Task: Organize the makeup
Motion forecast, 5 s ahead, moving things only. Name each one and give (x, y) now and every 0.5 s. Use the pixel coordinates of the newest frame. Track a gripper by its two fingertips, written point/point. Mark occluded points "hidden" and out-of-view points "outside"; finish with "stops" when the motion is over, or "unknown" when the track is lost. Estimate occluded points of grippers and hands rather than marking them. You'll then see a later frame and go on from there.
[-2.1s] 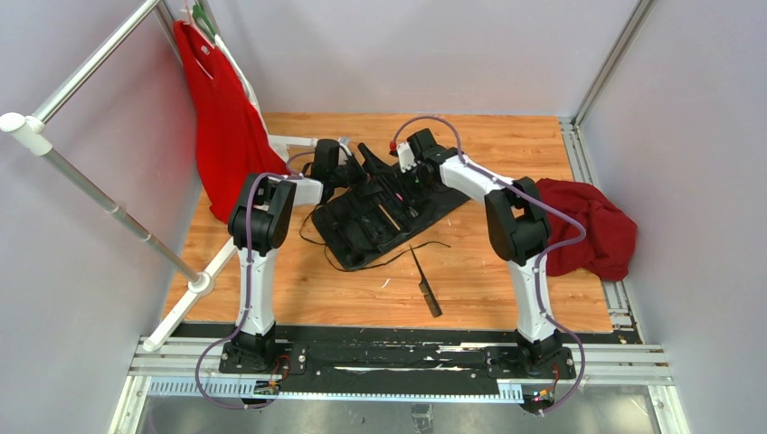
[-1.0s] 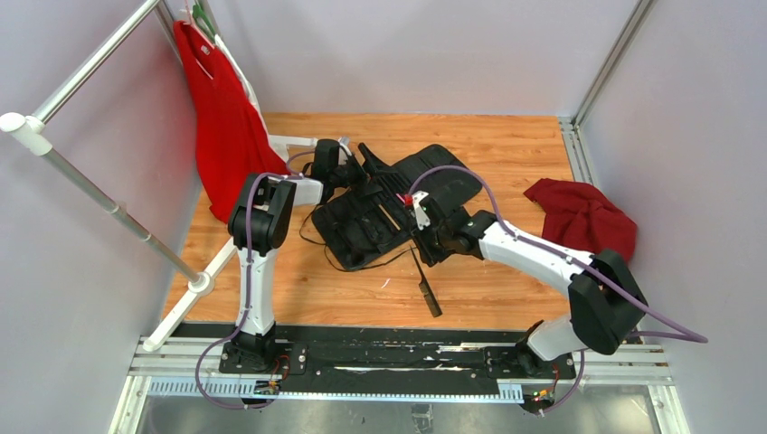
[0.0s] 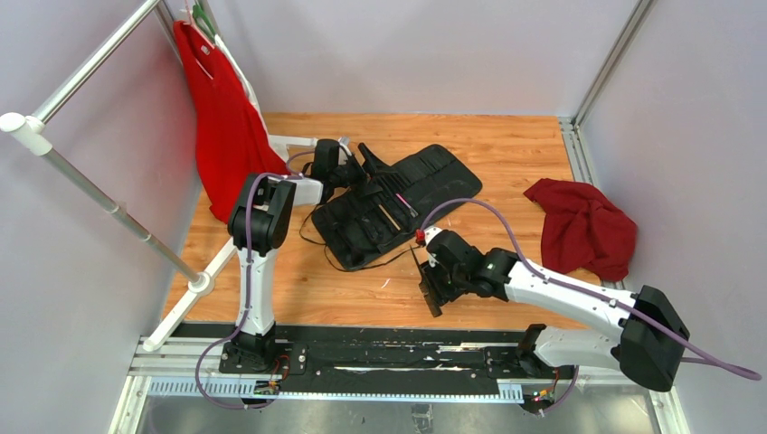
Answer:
robot's right gripper: (433, 295)/(442, 289) (431, 303)/(440, 297) (425, 306)/(433, 300) (421, 310)/(432, 303) (415, 309)/(425, 301) (409, 303)/(420, 295) (411, 290)/(423, 281) (427, 264)/(441, 257) (428, 269)/(443, 262) (426, 290)/(446, 280) (422, 319)/(442, 307)

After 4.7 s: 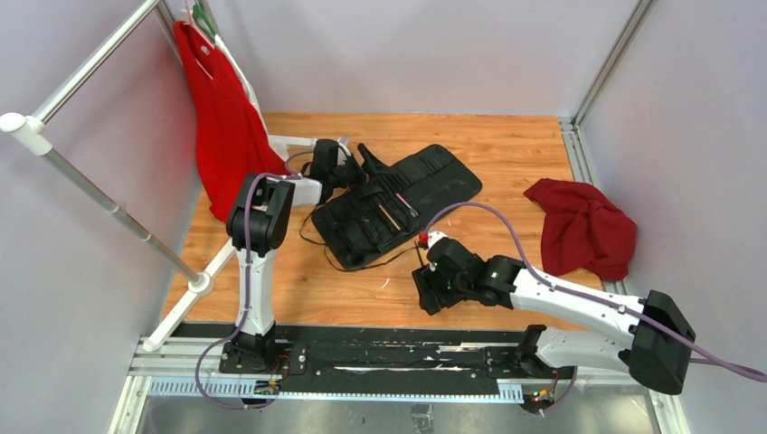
black tail comb: (425, 282) (425, 282) (425, 282) (425, 282) (425, 281) (425, 278) (424, 271) (423, 263) (422, 256) stops
robot's right gripper: (423, 303)/(443, 292) (422, 329)/(442, 317) (419, 330)/(439, 319) (419, 331)/(439, 320) (415, 328)/(436, 317) (415, 320)/(436, 310) (412, 310)/(432, 300) (411, 297)/(431, 287) (419, 292)/(439, 283) (428, 259)/(446, 250) (419, 240)/(435, 232)

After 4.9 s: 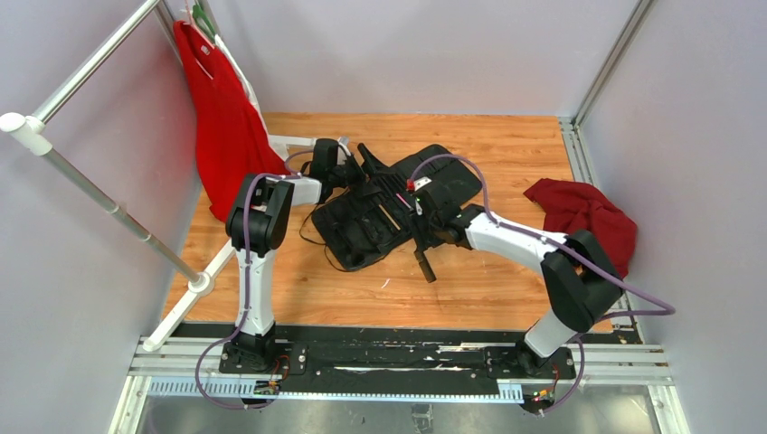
black tail comb: (421, 251) (421, 251) (421, 251) (420, 251) (419, 251) (421, 251) (432, 254) (448, 254) (466, 237) (454, 214) (449, 205)
robot's right gripper: (421, 241)/(438, 233) (417, 239)/(429, 233) (415, 242)/(426, 236) (415, 241)/(422, 238) (415, 240)/(418, 238) (416, 239)/(417, 239) (431, 250)/(432, 250) (447, 242)/(448, 242) (466, 223)/(467, 223) (451, 198)/(452, 198) (443, 194)/(444, 194)

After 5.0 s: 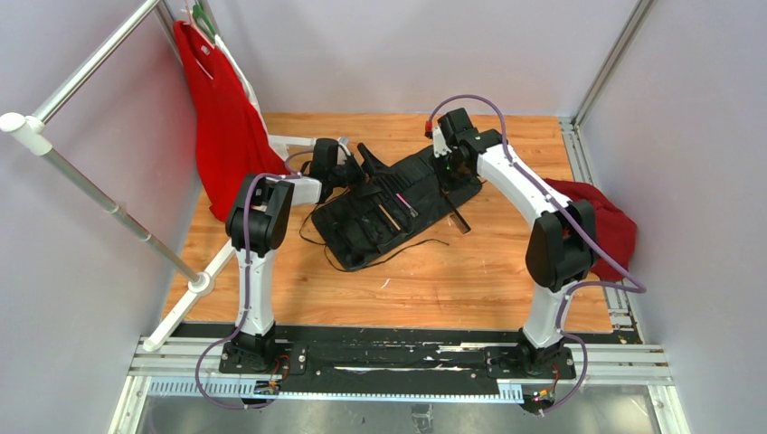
black tail comb: (449, 205) (444, 205) (438, 206) (434, 207) (433, 208) (430, 211) (427, 212) (425, 210) (424, 208) stops
robot's right gripper: (443, 194)/(444, 194) (438, 201)/(439, 201) (432, 201)/(433, 201) (427, 201)/(428, 201) (426, 206)/(427, 206) (423, 208)/(424, 208) (421, 208)/(421, 208) (419, 208)/(420, 208) (418, 207)/(419, 207) (417, 205)/(418, 204) (415, 201)/(416, 201)

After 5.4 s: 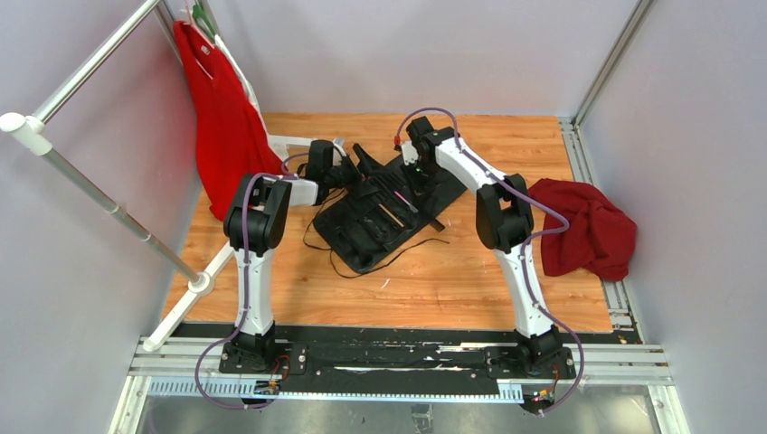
black tail comb: (419, 209) (424, 207) (427, 203) (428, 201) stops

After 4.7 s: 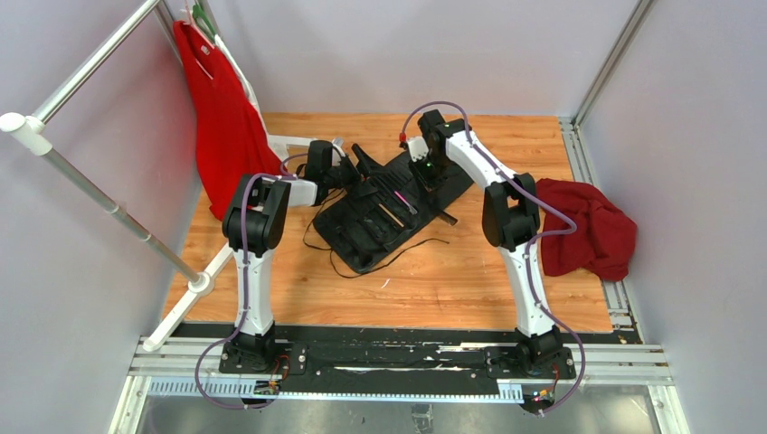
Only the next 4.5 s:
black tail comb: (434, 204) (431, 205) (428, 204) (424, 199) (420, 196) stops
robot's right gripper: (424, 201)/(424, 201) (423, 202)/(424, 202) (420, 200)/(420, 200) (416, 195)/(416, 195) (412, 192)/(412, 192) (406, 189)/(406, 188) (405, 189)/(406, 188) (403, 190)/(408, 187) (412, 185)/(420, 182) (423, 166)/(434, 162)

